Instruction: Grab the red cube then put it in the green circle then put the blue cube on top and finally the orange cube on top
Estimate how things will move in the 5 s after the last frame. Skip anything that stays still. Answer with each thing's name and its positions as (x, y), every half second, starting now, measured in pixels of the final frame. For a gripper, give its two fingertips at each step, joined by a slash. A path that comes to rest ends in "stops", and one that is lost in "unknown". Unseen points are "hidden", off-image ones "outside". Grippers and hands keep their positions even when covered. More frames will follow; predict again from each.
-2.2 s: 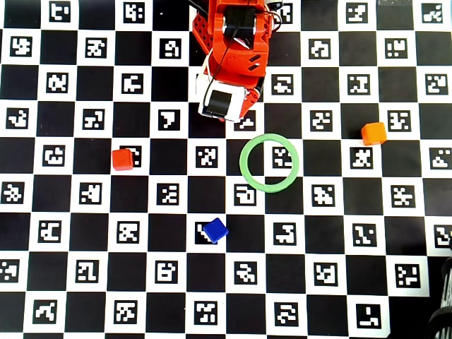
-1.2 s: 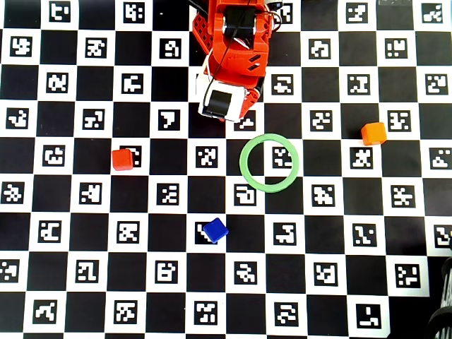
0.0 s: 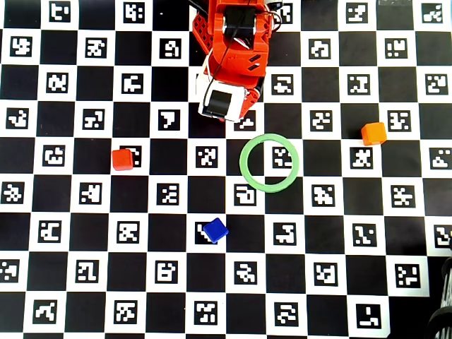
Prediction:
red robot gripper: (222, 121)/(224, 116) (222, 121)/(224, 116) (222, 124)/(221, 118) (221, 128)/(218, 121) (220, 131)/(215, 124) (166, 143)/(162, 116) (132, 162)/(130, 125) (113, 179)/(111, 137) (124, 185)/(119, 144) (133, 193)/(127, 151) (132, 194)/(126, 153)

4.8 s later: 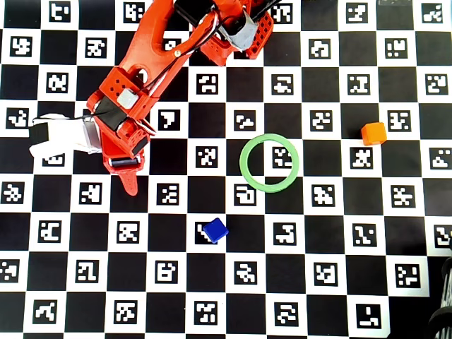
red robot gripper: (133, 195)/(126, 153) (131, 193)/(124, 152) (126, 198)/(121, 152) (124, 199)/(121, 152) (121, 177)/(120, 152) (125, 164)/(125, 142) (158, 162)/(160, 139) (225, 182)/(227, 159) (275, 186)/(274, 163) (278, 178)/(276, 156) (281, 170)/(279, 149)

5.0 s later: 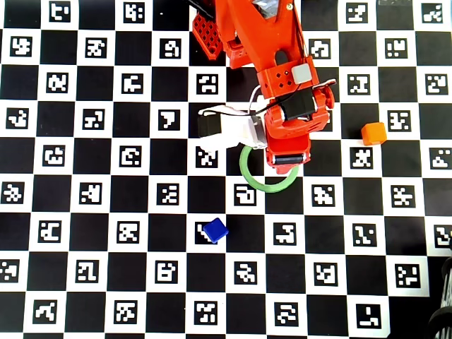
red robot gripper: (281, 170)/(279, 149) (278, 179)/(277, 157) (278, 179)/(277, 157) (271, 177)/(270, 155) (270, 177)/(269, 154) (268, 175)/(268, 153) (270, 174)/(270, 152) (270, 176)/(270, 152) (268, 182)/(268, 150) (265, 189)/(267, 148) (255, 208)/(257, 164)

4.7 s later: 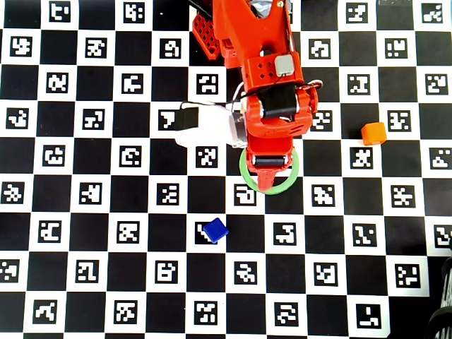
red robot gripper: (264, 191)/(266, 148) (249, 219)/(250, 175) (234, 246)/(234, 202) (228, 254)/(228, 210) (222, 261)/(221, 218) (217, 268)/(215, 225) (220, 268)/(215, 225) (231, 262)/(213, 222) (239, 261)/(212, 221) (242, 263)/(212, 221) (243, 267)/(211, 222)

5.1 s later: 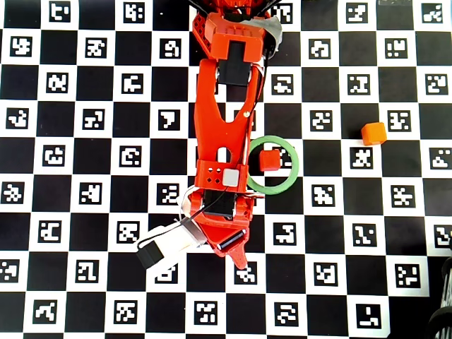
red robot gripper: (243, 268)/(211, 222) (222, 240)/(211, 222) (226, 220)/(218, 200) (229, 197)/(225, 176) (233, 170)/(234, 148) (253, 170)/(253, 147) (272, 169)/(272, 147) (282, 168)/(281, 146) (286, 167)/(282, 146) (282, 169)/(278, 146) (279, 172)/(275, 149)

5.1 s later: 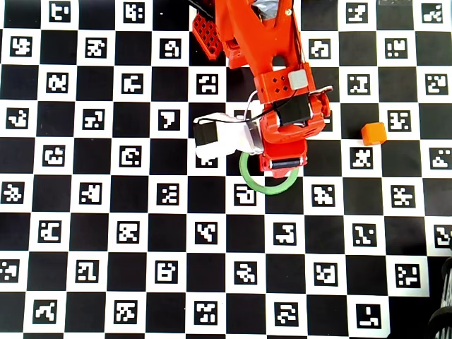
red robot gripper: (278, 172)/(275, 150) (277, 170)/(273, 148) (277, 170)/(273, 148) (277, 174)/(273, 148) (278, 182)/(275, 146) (281, 173)/(284, 132) (312, 163)/(316, 120) (378, 156)/(378, 112) (399, 157)/(398, 113) (390, 156)/(387, 115) (375, 159)/(375, 122)

